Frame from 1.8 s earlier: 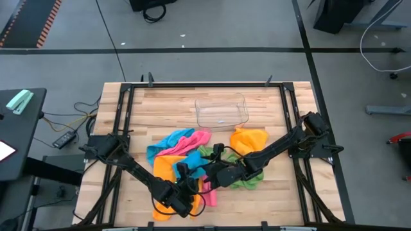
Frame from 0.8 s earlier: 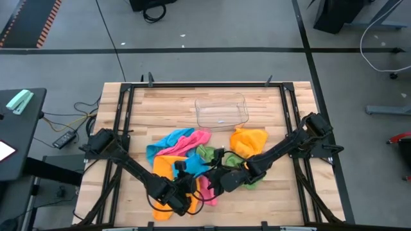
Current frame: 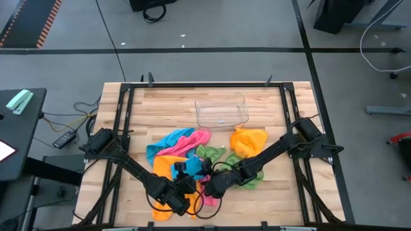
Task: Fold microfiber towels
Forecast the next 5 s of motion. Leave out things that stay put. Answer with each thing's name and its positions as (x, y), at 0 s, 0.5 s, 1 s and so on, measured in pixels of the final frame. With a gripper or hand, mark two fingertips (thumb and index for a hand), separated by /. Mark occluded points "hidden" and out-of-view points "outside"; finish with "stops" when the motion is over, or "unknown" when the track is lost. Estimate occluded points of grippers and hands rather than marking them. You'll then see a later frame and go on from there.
robot's left gripper: (194, 176)/(194, 178) (193, 176)/(194, 177) (193, 174)/(193, 178) (191, 172)/(193, 182) (189, 167)/(191, 176) (190, 164)/(192, 171) (188, 168)/(189, 175) (185, 163)/(187, 172) (185, 161)/(186, 168) (185, 164)/(185, 165) (184, 163)/(184, 165)
robot's right gripper: (201, 182)/(196, 173) (198, 177)/(194, 170) (197, 172)/(195, 170) (197, 169)/(196, 168) (197, 170)/(196, 169) (197, 170)/(197, 169) (196, 169)/(196, 168) (196, 169)/(196, 168) (195, 170)/(195, 169) (196, 172)/(196, 169) (195, 174)/(193, 163)

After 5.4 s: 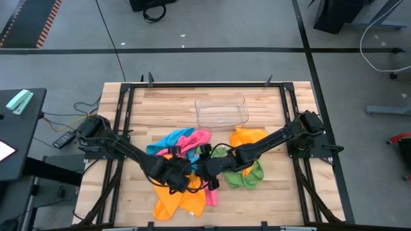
blue microfiber towel: (190, 163) (201, 145) (212, 128) (219, 117) (223, 111) (228, 107) (230, 108) (234, 109) (235, 111) (234, 112) (232, 113)
human hand: outside outside outside outside outside (203, 216)/(211, 216) (209, 215)/(217, 215) (217, 213)/(225, 213) (216, 213)/(225, 212) (214, 212)/(222, 211) (213, 212)/(221, 212)
robot's left gripper: (184, 163)/(184, 165) (193, 145)/(192, 147) (207, 127)/(207, 129) (218, 104)/(217, 106) (225, 100)/(225, 101) (229, 104)/(228, 105) (230, 107)/(229, 107) (237, 106)/(237, 107) (235, 109)/(234, 109) (235, 108)/(231, 111) (234, 109)/(229, 112)
robot's right gripper: (196, 173)/(194, 163) (211, 161)/(210, 150) (225, 145)/(227, 135) (229, 136)/(231, 126) (235, 127)/(238, 116) stops

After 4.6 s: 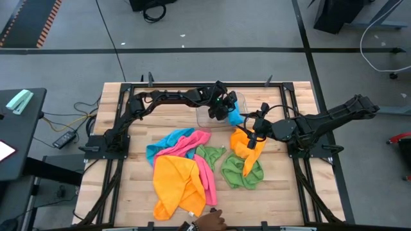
blue microfiber towel: (234, 112) (232, 113) (229, 114) (226, 114) (223, 115) (227, 114) stops
human hand: (214, 212)/(222, 211) (213, 212)/(221, 212) (209, 213)/(217, 212) (207, 215)/(215, 213) (201, 220)/(209, 218) (202, 220)/(209, 217) (204, 221)/(211, 218) outside outside outside outside
robot's left gripper: (235, 108)/(230, 111) (234, 107)/(230, 110) (228, 109)/(224, 111) (223, 109)/(218, 110) (216, 113)/(215, 114) (222, 111)/(220, 111) (226, 112)/(222, 115) (222, 107)/(216, 111) (213, 118)/(210, 123) (195, 143)/(195, 147) (191, 158)/(191, 162)
robot's right gripper: (236, 125)/(240, 114) (236, 125)/(240, 114) (236, 125)/(240, 114) (236, 125)/(240, 114) (236, 125)/(240, 114) (237, 123)/(241, 113) (237, 124)/(241, 113) (237, 124)/(241, 114) (239, 136)/(241, 125) (236, 150)/(236, 139) (229, 157)/(228, 147)

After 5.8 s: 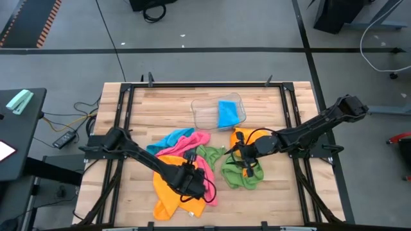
orange microfiber towel: (178, 186) (178, 186) (178, 186) (178, 186) (178, 186) (178, 186) (179, 186) (182, 187) (183, 178) (185, 169) (186, 160)
robot's left gripper: (191, 167)/(191, 167) (184, 162)/(184, 162) (176, 156)/(176, 159) (166, 156)/(166, 161) (165, 151)/(164, 159) (166, 155)/(166, 156) (173, 157)/(173, 157) (182, 154)/(182, 154) (185, 141)/(185, 141) (188, 134)/(188, 134) (188, 130)/(188, 131)
robot's right gripper: (226, 163)/(224, 154) (225, 158)/(223, 149) (217, 155)/(216, 146) (212, 164)/(212, 155) (215, 169)/(215, 160) (215, 169)/(215, 160) (203, 175)/(203, 166) (188, 170)/(190, 161) (188, 173)/(189, 164) (190, 168)/(190, 160) (189, 154)/(189, 150)

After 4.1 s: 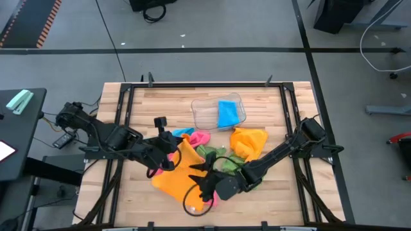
orange microfiber towel: (183, 176) (185, 167) (187, 158) (188, 167) (188, 176) (192, 174) (199, 163) (205, 163) (205, 168) (206, 171) (207, 173)
robot's left gripper: (185, 138)/(185, 138) (188, 133)/(188, 133) (188, 131)/(188, 131) (174, 147)/(174, 148) (163, 179)/(163, 179) (172, 141)/(172, 142) (187, 125)/(187, 125) (185, 126)/(185, 130) (185, 141)/(185, 147) (186, 148)/(186, 153) (193, 150)/(192, 157)
robot's right gripper: (189, 175)/(190, 166) (192, 163)/(191, 156) (189, 153)/(189, 149) (193, 173)/(193, 173) (201, 201)/(201, 200) (204, 159)/(204, 159) (215, 139)/(214, 139) (219, 144)/(219, 144) (221, 172)/(221, 171) (231, 188)/(231, 188) (239, 189)/(237, 185)

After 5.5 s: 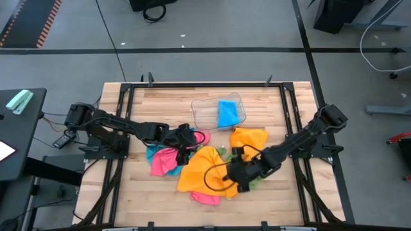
robot's left gripper: (196, 146)/(196, 151) (193, 151)/(193, 156) (191, 153)/(191, 158) (196, 162)/(195, 166) (201, 154)/(202, 157) (202, 140)/(202, 142) (193, 149)/(193, 150) (188, 163)/(188, 164) (191, 166)/(190, 169) (193, 167)/(192, 172) (191, 165)/(189, 170)
robot's right gripper: (228, 174)/(227, 166) (217, 160)/(216, 153) (216, 153)/(215, 150) (213, 145)/(213, 145) (209, 152)/(209, 152) (210, 152)/(210, 152) (209, 164)/(209, 163) (213, 184)/(213, 184) (214, 182)/(213, 180) (224, 179)/(221, 172) (231, 169)/(229, 164)

